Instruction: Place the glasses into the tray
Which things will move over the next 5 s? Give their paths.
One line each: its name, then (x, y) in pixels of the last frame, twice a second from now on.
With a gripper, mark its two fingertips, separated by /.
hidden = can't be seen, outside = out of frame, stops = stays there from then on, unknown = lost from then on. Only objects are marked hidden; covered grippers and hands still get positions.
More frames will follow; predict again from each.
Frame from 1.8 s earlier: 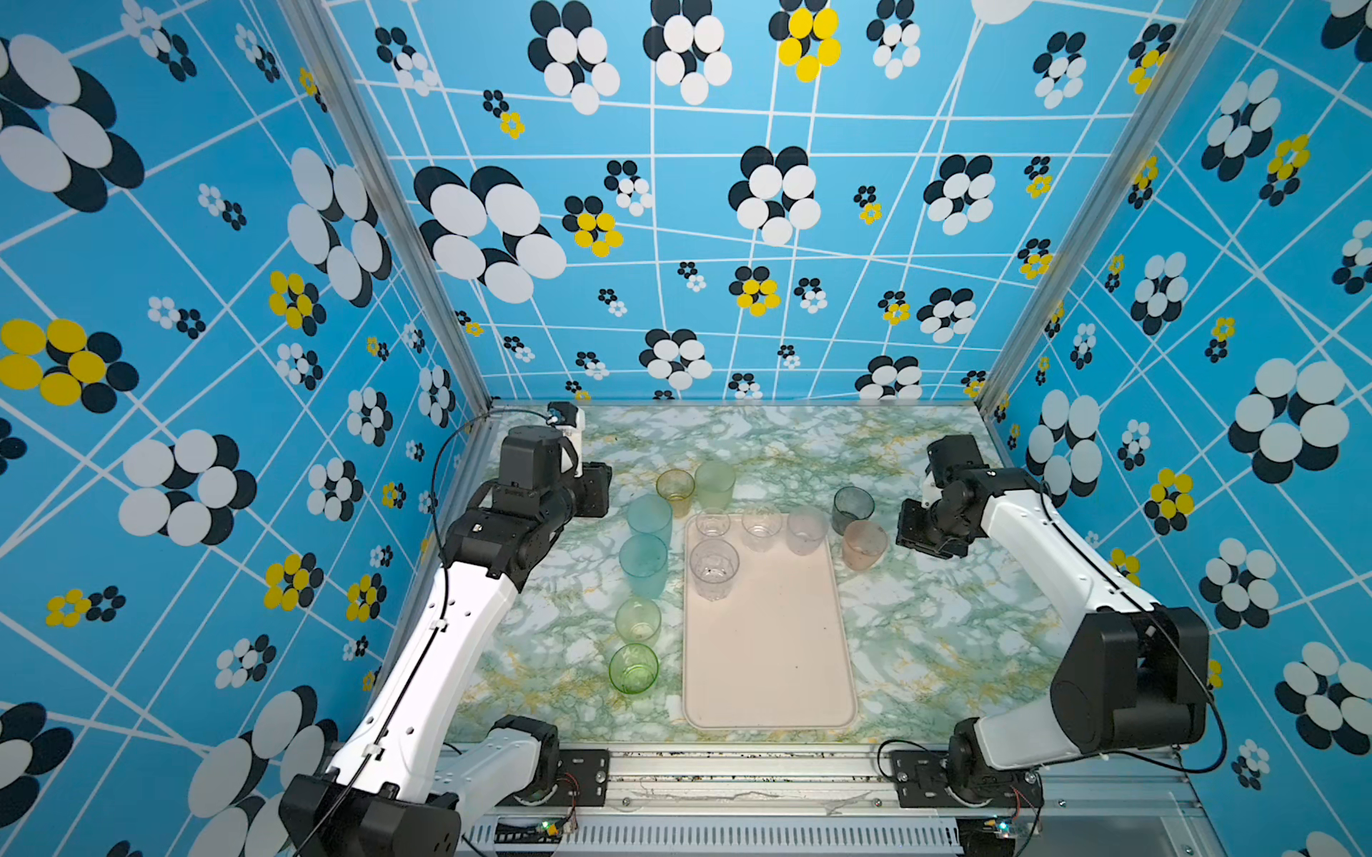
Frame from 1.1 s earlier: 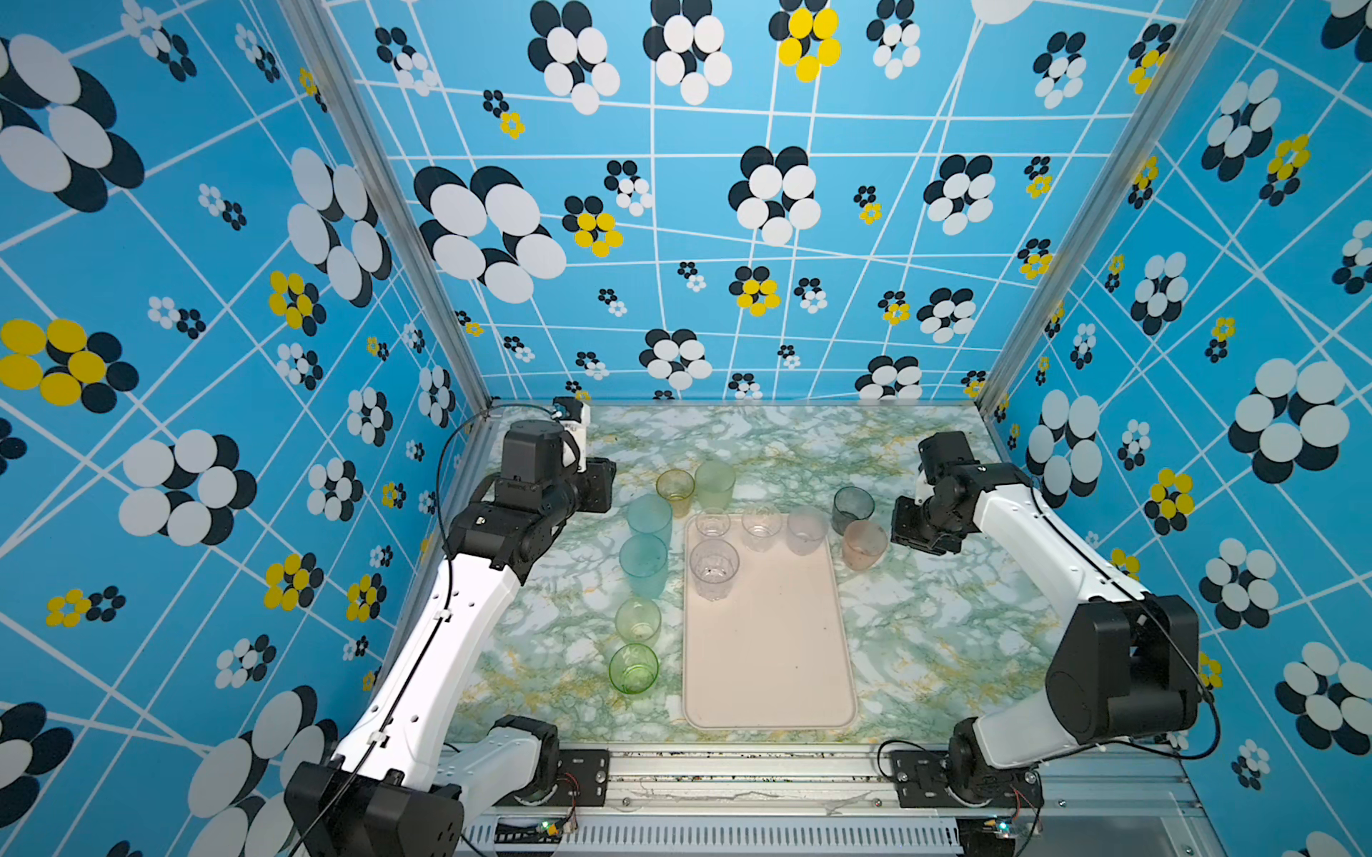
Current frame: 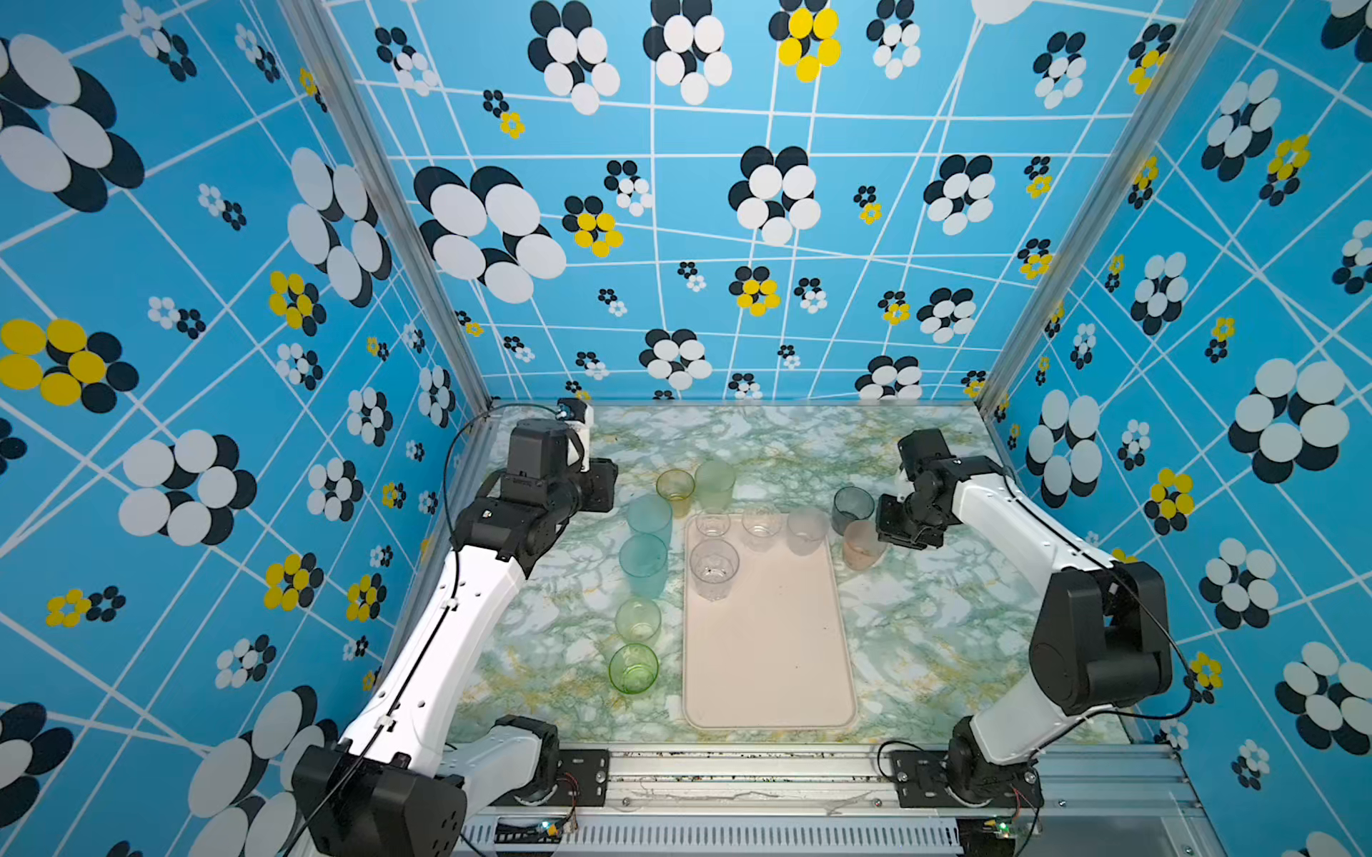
pink glass: (864, 546) (864, 546) (867, 543) (858, 539) (832, 545) (789, 568) (772, 572) stops
robot's right gripper: (879, 537)/(892, 541) (881, 544)/(889, 546) (885, 544)/(888, 545) (901, 538)/(903, 539) (850, 540)/(853, 539) (803, 567)/(805, 566) (789, 565)/(792, 564) (782, 566)/(785, 565) stops

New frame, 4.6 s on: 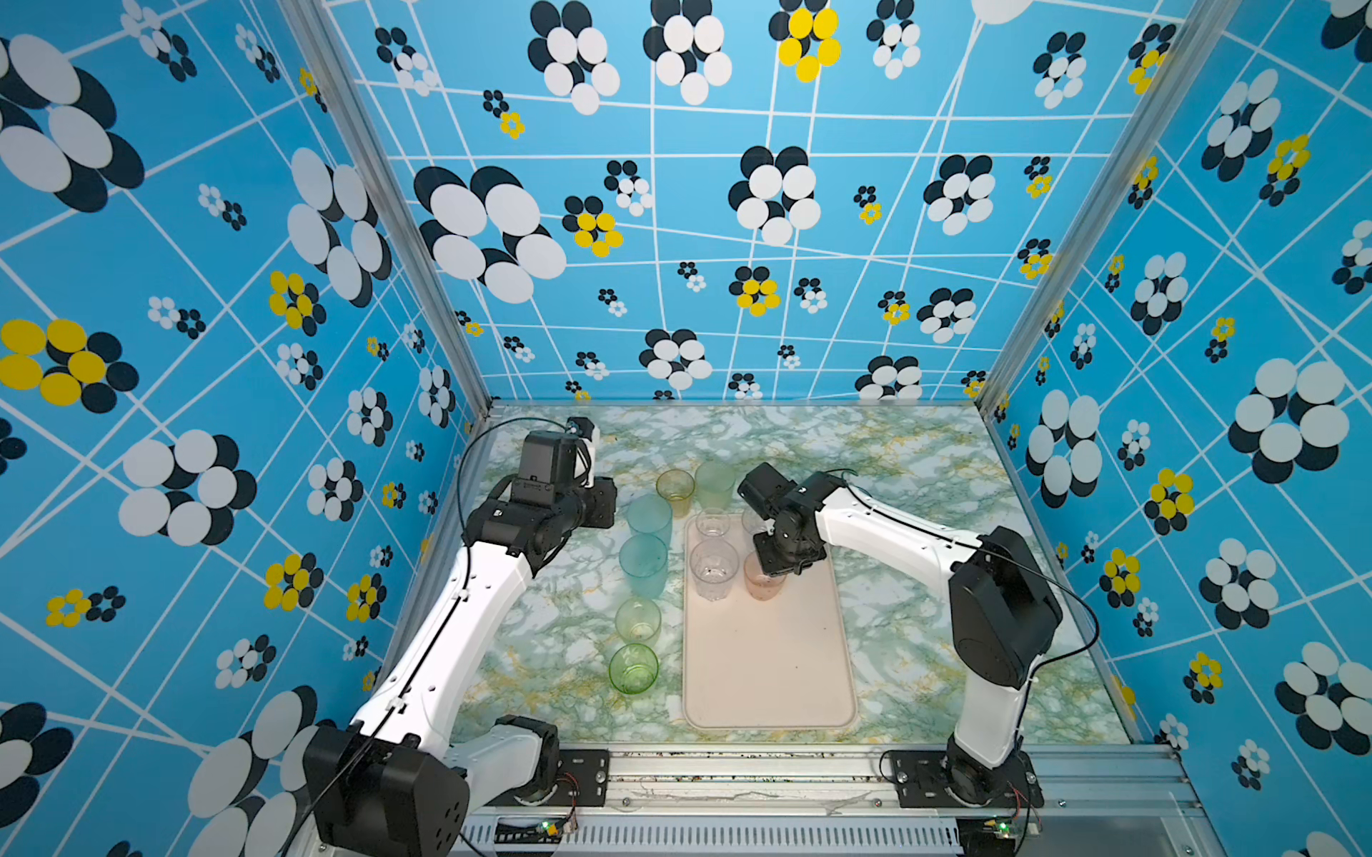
robot's right gripper: (777, 566)/(785, 564) (777, 566)/(786, 563) (778, 558)/(788, 556) (822, 539)/(833, 539) (879, 529)/(891, 531) (874, 511)/(884, 513) (869, 506)/(879, 508) (867, 506)/(876, 507) (867, 503)/(872, 504) (871, 505)/(873, 505) (888, 514)/(890, 514)

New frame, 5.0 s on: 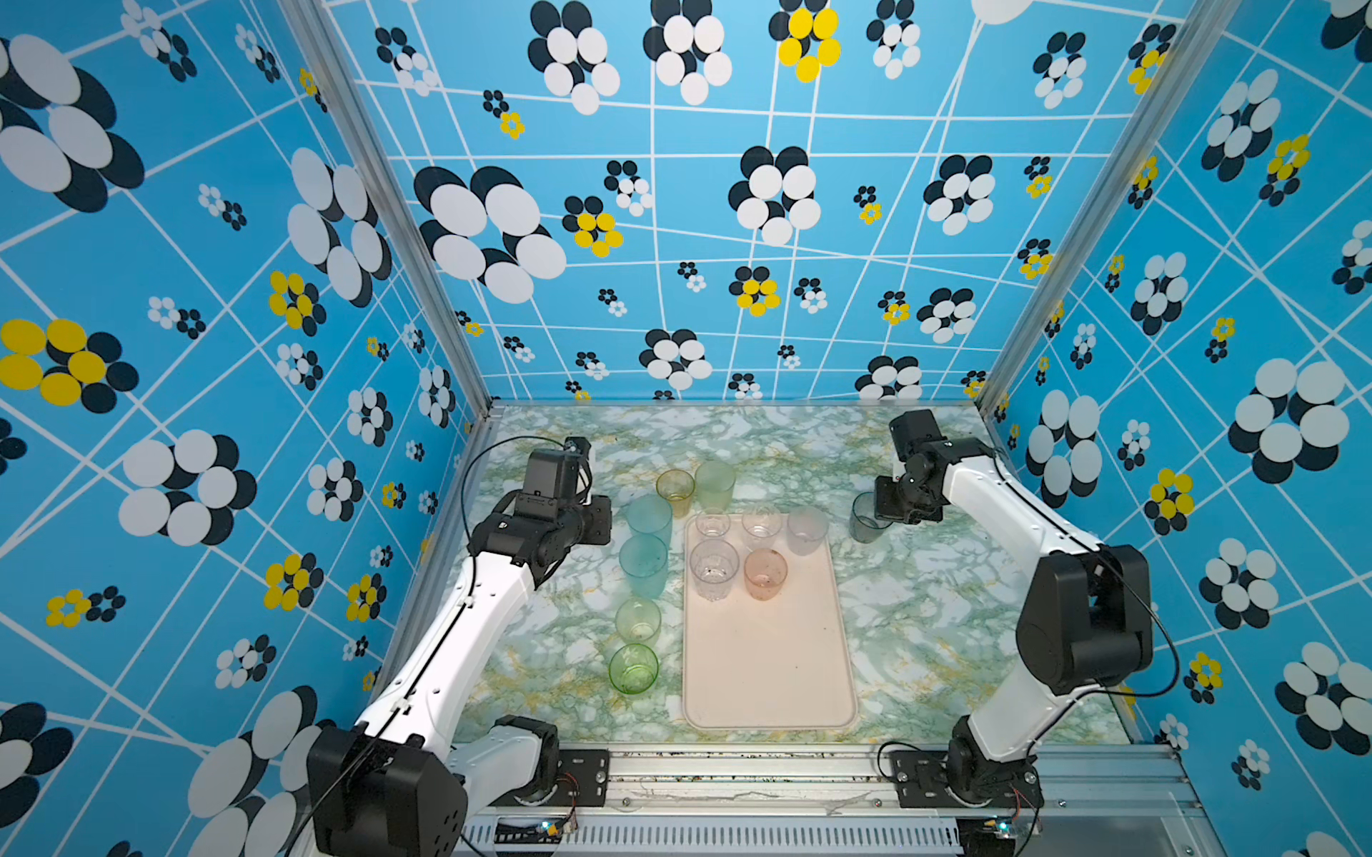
dark grey glass: (870, 516) (873, 546) (842, 573) (829, 575) (819, 572) stops
robot's left gripper: (587, 510)/(608, 511) (588, 510)/(608, 511) (588, 511)/(609, 511) (587, 511)/(608, 512) (587, 511)/(608, 512) (587, 514)/(608, 514) (587, 515)/(608, 515) (583, 517)/(604, 517) (574, 544)/(595, 545) (577, 568)/(596, 567) (605, 640)/(621, 640)
robot's right gripper: (891, 515)/(892, 515) (892, 545)/(893, 545) (860, 569)/(862, 569) (847, 567)/(848, 567) (838, 565)/(839, 565) (835, 569)/(837, 569) (831, 572)/(841, 571) (828, 571)/(842, 570) (828, 565)/(848, 563) (881, 534)/(906, 537) (867, 530)/(891, 532)

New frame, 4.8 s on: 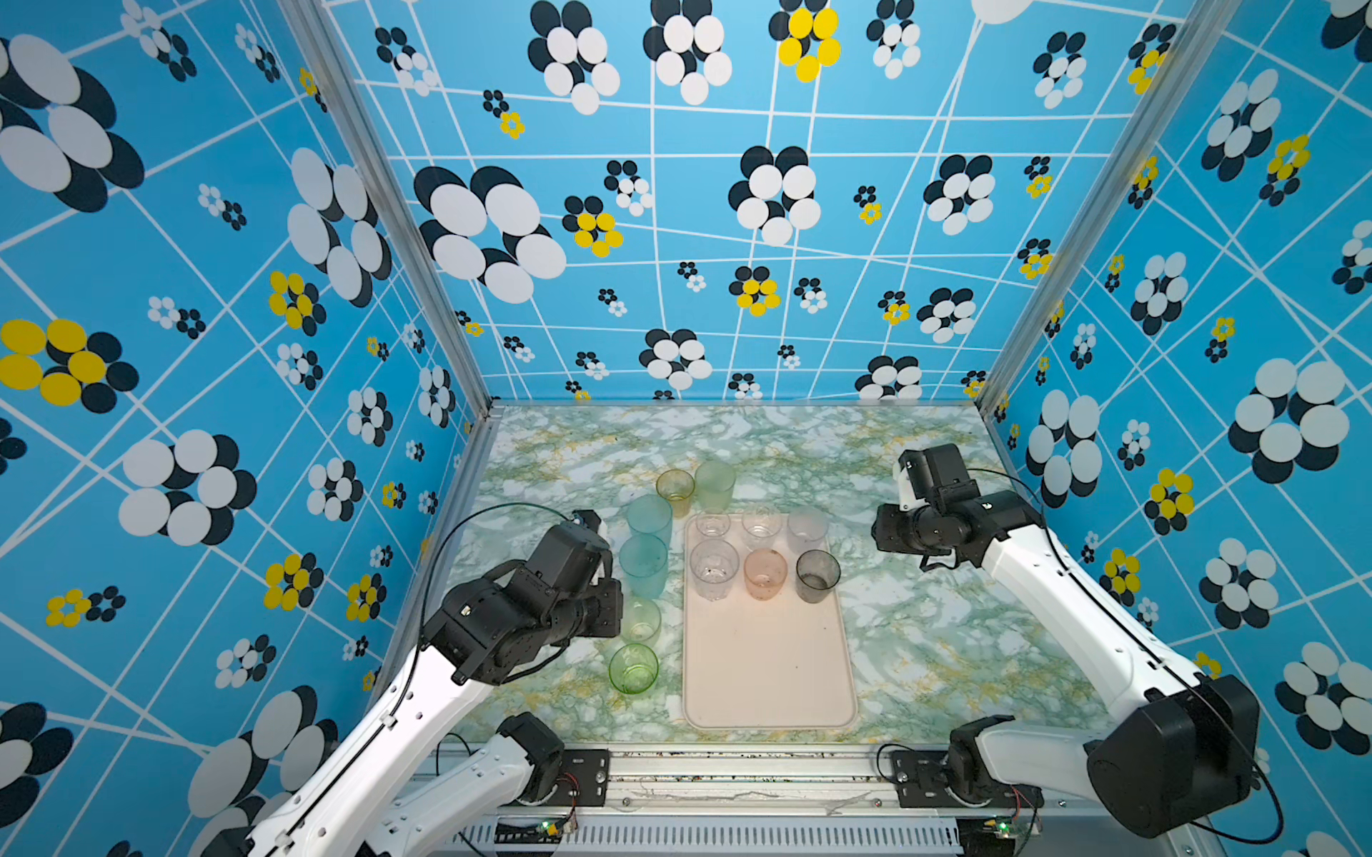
bright green glass: (635, 671) (635, 671) (635, 671) (635, 671) (635, 671) (635, 671) (635, 671) (635, 672) (638, 676) (659, 664) (691, 643)
robot's left gripper: (605, 600)/(622, 601) (600, 662)/(614, 660) (606, 669)/(619, 665) (606, 669)/(619, 665) (604, 673)/(616, 669) (607, 674)/(619, 670) (608, 677)/(618, 674) (612, 678)/(616, 677) (618, 678)/(620, 678) (623, 685)/(625, 685) (671, 639)/(673, 640)
robot's right gripper: (873, 532)/(897, 534) (859, 528)/(883, 529) (851, 530)/(873, 532) stops

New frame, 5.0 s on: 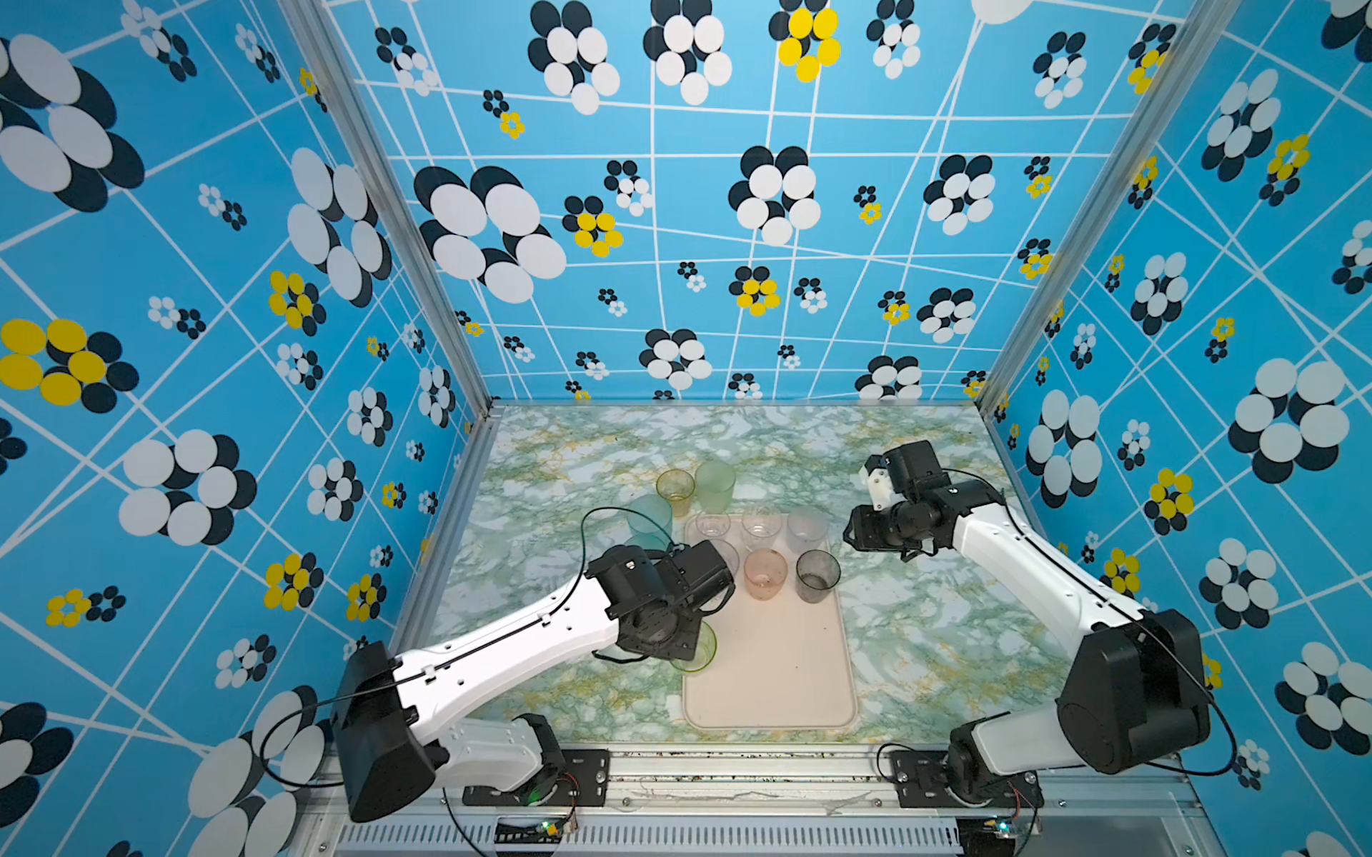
bright green glass: (690, 645) (702, 618) stops
robot's left gripper: (668, 642)/(670, 642) (683, 611)/(685, 612) (695, 606)/(697, 606) (695, 606)/(698, 607) (691, 604)/(695, 605) (688, 601)/(694, 604) (685, 599)/(696, 603) (688, 597)/(698, 601) (683, 584)/(694, 588) (637, 614)/(648, 616) (607, 629)/(618, 628)

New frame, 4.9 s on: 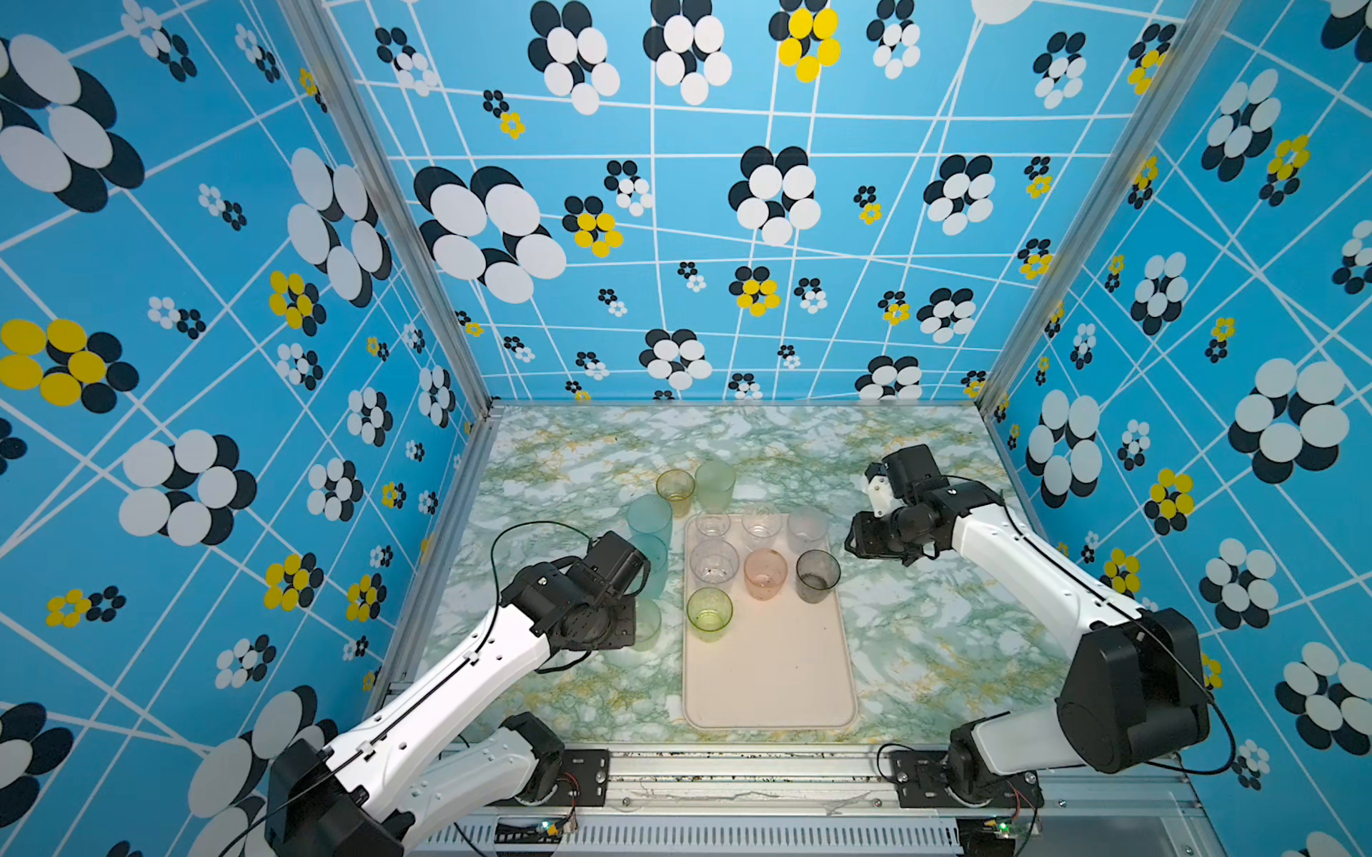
pale green frosted glass: (639, 621) (639, 621) (639, 621) (639, 621) (639, 622) (640, 623) (645, 623) (669, 617) (728, 587) (772, 613) (768, 612)
robot's left gripper: (607, 629)/(618, 629) (614, 625)/(625, 623) (613, 625)/(624, 624) (614, 624)/(624, 623) (615, 626)/(623, 625) (618, 628)/(620, 628) (619, 630)/(621, 630) (646, 616)/(648, 616) (711, 574)/(713, 575) (757, 597)/(758, 598) (757, 599)/(758, 601)

